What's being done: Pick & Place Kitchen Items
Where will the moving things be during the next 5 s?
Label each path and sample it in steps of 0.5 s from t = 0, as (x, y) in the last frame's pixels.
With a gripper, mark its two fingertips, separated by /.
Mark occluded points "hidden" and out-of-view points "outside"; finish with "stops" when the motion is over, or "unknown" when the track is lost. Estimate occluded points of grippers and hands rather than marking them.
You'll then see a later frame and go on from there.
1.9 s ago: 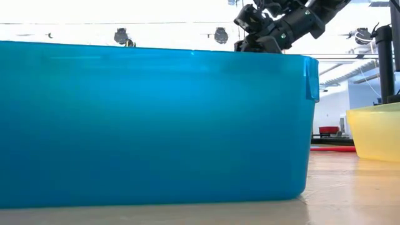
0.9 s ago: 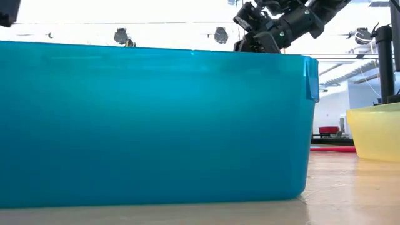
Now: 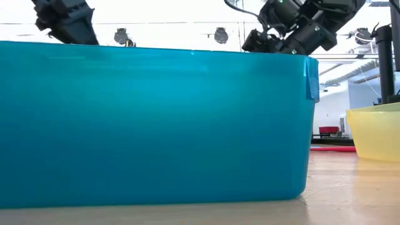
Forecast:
left gripper: (111, 78)/(100, 80) (161, 82)/(150, 83) (206, 89)/(196, 90) (218, 109)/(209, 110) (218, 120)/(208, 121) (219, 128)/(209, 130) (221, 134)/(211, 136) (225, 137)/(215, 139) (232, 135)/(223, 138) (239, 132)/(231, 136) (244, 129)/(237, 134)
right gripper: (247, 100)/(256, 103) (264, 114)/(274, 117) (279, 128)/(290, 131) (282, 140)/(293, 143) (284, 144)/(295, 147) (284, 145)/(296, 147) (284, 145)/(295, 148) (282, 145)/(293, 147) (282, 143)/(292, 146) (277, 136)/(288, 139) (278, 137)/(288, 141)

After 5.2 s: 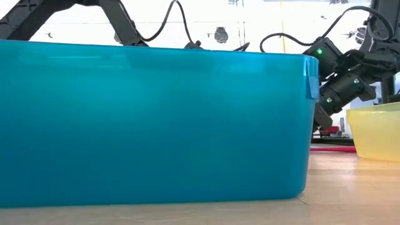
blue plastic utensil: hidden (292, 144) (296, 144) (301, 143) (304, 140) hidden hidden hidden hidden hidden hidden
left gripper: (245, 128)/(238, 134) (246, 126)/(239, 132) (248, 122)/(240, 128) (248, 123)/(240, 129) (248, 124)/(240, 131) (245, 123)/(239, 129) (245, 122)/(239, 129) (244, 124)/(240, 128) (242, 124)/(240, 126) (233, 110)/(231, 112) (192, 80)/(189, 82)
right gripper: (280, 141)/(289, 144) (281, 145)/(287, 147) (283, 146)/(286, 147) (286, 144)/(288, 146) (288, 141)/(291, 142) (273, 130)/(276, 131) (267, 128)/(270, 129) (267, 128)/(271, 130) (263, 121)/(271, 125) (253, 91)/(261, 95) (243, 60)/(251, 58)

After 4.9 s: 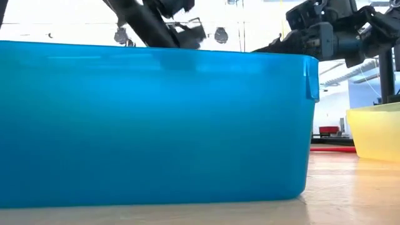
left gripper: (208, 88)/(205, 89) (130, 50)/(126, 52) (53, 13)/(47, 16) outside outside outside outside outside (154, 68)/(145, 71) (207, 78)/(197, 81) (229, 101)/(219, 104)
right gripper: (241, 58)/(249, 55) (253, 68)/(262, 68) (266, 78)/(275, 81) (267, 79)/(276, 83) (267, 79)/(276, 83) (269, 69)/(278, 72) (270, 78)/(279, 82) (271, 87)/(280, 91) (274, 97)/(284, 102) (286, 111)/(296, 115) (277, 113)/(287, 118)

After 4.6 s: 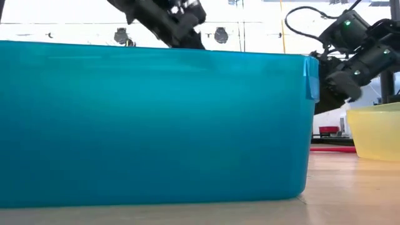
left gripper: (217, 80)/(208, 83) (232, 106)/(222, 109) (233, 113)/(224, 115) (215, 89)/(207, 91) (196, 66)/(190, 67) (178, 75)/(170, 76) (166, 94)/(157, 94) (191, 116)/(182, 118) (203, 122)/(194, 124) (207, 128)/(199, 130) (208, 127)/(203, 129)
right gripper: (289, 114)/(299, 118) (274, 113)/(284, 118) (262, 117)/(271, 122) (252, 129)/(262, 132) (243, 140)/(252, 143) (239, 144)/(246, 146) (237, 146)/(240, 147) (234, 143)/(237, 144) (230, 134)/(233, 136) (225, 126)/(228, 127) (225, 125)/(228, 126)

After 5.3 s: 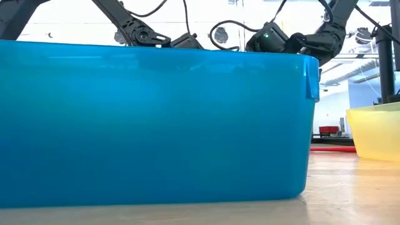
left gripper: (209, 126)/(206, 128) (203, 116)/(201, 117) (166, 91)/(162, 92) (91, 61)/(86, 63) outside outside outside (24, 6)/(14, 14) (76, 18)/(66, 23) (145, 40)/(135, 44) (204, 65)/(193, 69)
right gripper: (225, 125)/(228, 126) (224, 116)/(233, 119) (222, 78)/(231, 83) (241, 94)/(250, 98) (244, 96)/(253, 100) (245, 97)/(254, 101) (245, 97)/(254, 101) (245, 97)/(254, 101) (255, 106)/(266, 111) (279, 123)/(291, 126) (307, 140)/(321, 141)

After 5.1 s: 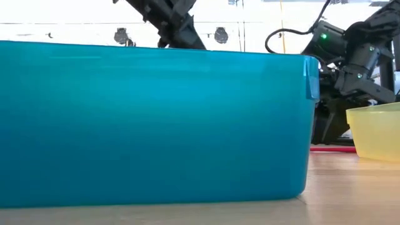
red-handled utensil: (330, 149) (328, 148) (326, 147) (324, 146) (322, 148) (319, 149) stops
yellow plastic bin: (383, 133) (380, 133) (378, 133) (376, 133) (373, 132) (370, 132) stops
left gripper: (216, 70)/(205, 74) (221, 78)/(211, 82) (227, 86)/(217, 90) (233, 94)/(223, 98) (240, 111)/(232, 116) (247, 125)/(239, 130) stops
right gripper: (312, 144)/(327, 144) (306, 142)/(318, 143) (300, 140)/(308, 142) (294, 139)/(299, 141) (294, 142)/(299, 143) (295, 144)/(301, 146) (299, 146)/(309, 147) (298, 144)/(309, 146) (295, 141)/(307, 144) (288, 122)/(301, 126) (293, 128)/(305, 131)

